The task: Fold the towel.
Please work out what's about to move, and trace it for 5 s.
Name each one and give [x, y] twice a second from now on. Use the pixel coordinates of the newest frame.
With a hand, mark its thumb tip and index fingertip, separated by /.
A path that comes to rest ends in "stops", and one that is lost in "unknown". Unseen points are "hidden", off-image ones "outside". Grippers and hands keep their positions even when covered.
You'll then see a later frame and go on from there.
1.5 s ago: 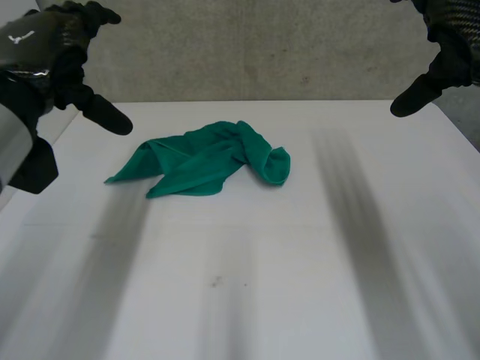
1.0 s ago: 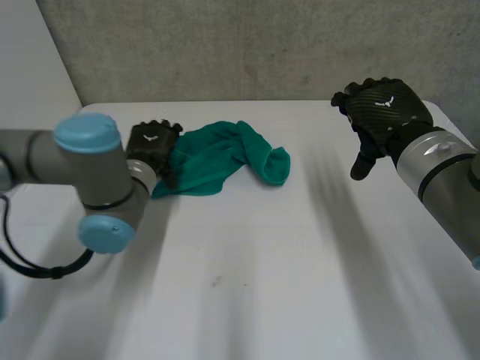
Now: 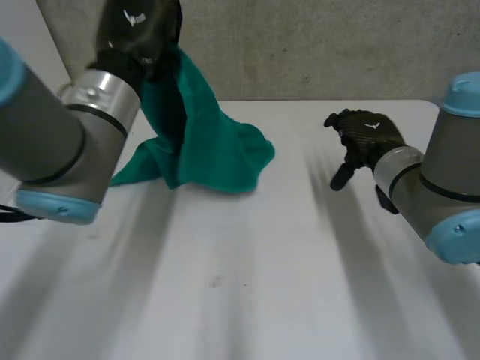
green towel: [201, 137] [219, 119] [236, 101] [244, 188] [246, 205] [244, 205] [248, 200] [254, 192] [246, 77] [238, 79] [230, 118]
left black robot hand: [169, 66]/[174, 49] outside outside [159, 174]/[162, 156] [146, 180]/[151, 123] [157, 224]/[166, 169] [167, 227]/[176, 200] [139, 169]/[145, 149] outside outside outside
right black robot hand: [335, 187]/[326, 124] [345, 127]/[336, 84] [356, 67]/[346, 43] [296, 184]/[281, 162] [318, 203]/[300, 155] [322, 215]/[310, 181] [335, 190]/[328, 169] [386, 182]/[365, 160] outside outside outside

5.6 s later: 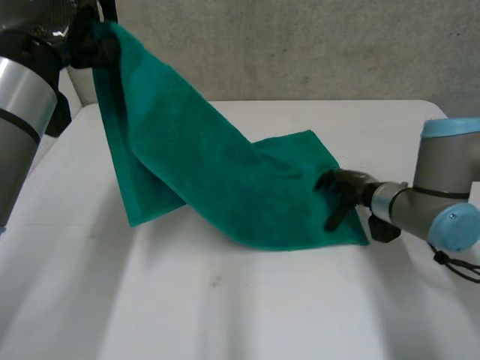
green towel: [221, 164] [219, 170] [216, 176] [214, 182] [214, 183] [215, 185] stops
left black robot hand: [114, 51]/[113, 22] [112, 64]/[110, 38] [109, 76]/[108, 54] [107, 88]/[105, 69] [109, 93]/[107, 73] [111, 97]/[109, 77] [114, 99]/[112, 80] [116, 100]/[114, 81] [117, 101]/[114, 82] stops
right black robot hand: [329, 228]/[316, 188] [332, 234]/[319, 196] [336, 240]/[323, 203] [340, 247]/[326, 211] [341, 245]/[327, 212] [341, 244]/[327, 212] [342, 236]/[328, 207] [347, 237]/[332, 205] [354, 241]/[336, 208] [354, 234]/[340, 203] [354, 239]/[339, 208]

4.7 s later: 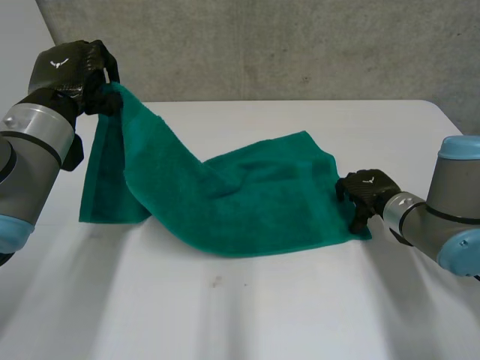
green towel: [216, 187] [217, 189] [217, 190] [217, 189] [233, 190] [264, 222] [266, 175] [259, 157] [252, 193] [251, 194] [258, 199]
left black robot hand: [118, 102]/[115, 83] [119, 104]/[117, 85] [121, 106]/[119, 87] [123, 108]/[121, 89] [121, 119]/[118, 101] [124, 186]/[128, 172] [125, 175]/[127, 161] [124, 174]/[124, 141] [133, 215]/[136, 163] [157, 241]/[165, 214] [164, 244]/[175, 213]
right black robot hand: [353, 230]/[341, 200] [354, 244]/[338, 214] [352, 239]/[336, 207] [355, 222]/[343, 201] [400, 182]/[390, 166] [427, 200]/[413, 186] [418, 173]/[409, 160] [409, 168]/[403, 154] [411, 200]/[404, 185] [413, 205]/[407, 190] [421, 205]/[411, 189]

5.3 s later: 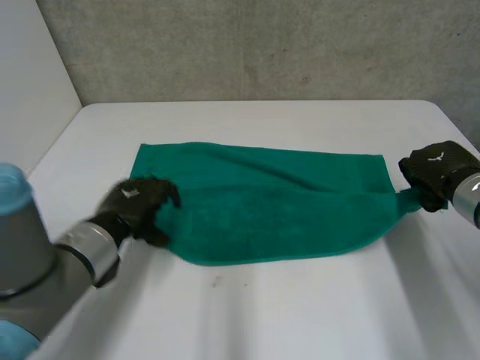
green towel: [263, 203] [263, 203] [272, 196] [264, 153] [247, 63] [264, 190] [271, 197] [267, 216] [264, 228] [263, 217] [263, 214]
left black robot hand: [166, 242]/[178, 205] [186, 267]/[197, 233] [152, 218]/[159, 199] [140, 237]/[148, 219] outside [152, 218]/[159, 193] [147, 260]/[160, 204] [107, 265]/[118, 228] [84, 255]/[93, 235] [121, 202]/[130, 177] [136, 204]/[152, 151]
right black robot hand: [426, 204]/[413, 187] [421, 207]/[409, 190] [440, 218]/[421, 199] [439, 260]/[409, 237] outside [392, 203]/[383, 184] [418, 217]/[407, 197] [436, 251]/[415, 229] [445, 264]/[420, 241] [420, 201]/[408, 178] [399, 192]/[389, 142]

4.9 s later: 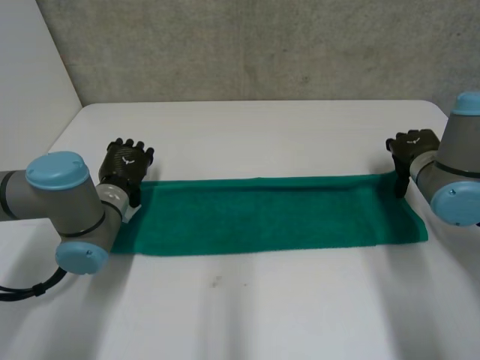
green towel: [263, 214] [263, 214] [263, 214] [268, 214] [269, 214] [276, 215] [276, 215] [309, 219] [295, 221] [288, 227] [271, 231]
left black robot hand: [136, 205]/[151, 151] [137, 202]/[152, 148] [134, 208]/[141, 142] [136, 216]/[143, 152] [136, 218]/[144, 155] [136, 220]/[143, 157] [137, 226]/[147, 160] [139, 227]/[148, 161] [141, 215]/[150, 146] [213, 225]/[227, 155] [219, 234]/[231, 163]
right black robot hand: [400, 195]/[389, 145] [395, 180]/[387, 131] [407, 242]/[387, 187] [432, 226]/[421, 211] [421, 238]/[409, 205] outside [433, 243]/[417, 209] [469, 228]/[467, 208] [319, 217]/[295, 194] [326, 237]/[299, 190] [303, 258]/[272, 208]

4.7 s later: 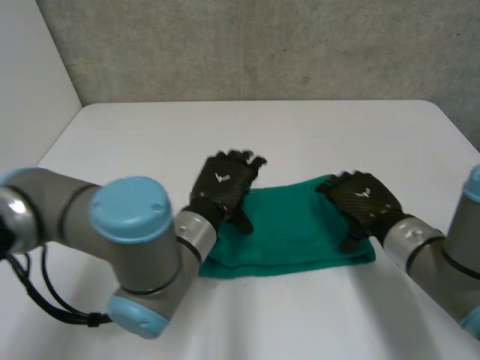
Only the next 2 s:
green towel: [285, 229] [262, 233] [248, 235] [247, 236] [245, 238]
left black robot hand: [249, 231]/[265, 161] [200, 236]/[209, 164] [195, 238]/[201, 164] [223, 252]/[224, 183] [209, 273]/[201, 211]
right black robot hand: [344, 248]/[318, 189] [276, 265]/[242, 220] [255, 256]/[222, 209] [284, 240]/[263, 177] [283, 255]/[266, 199]

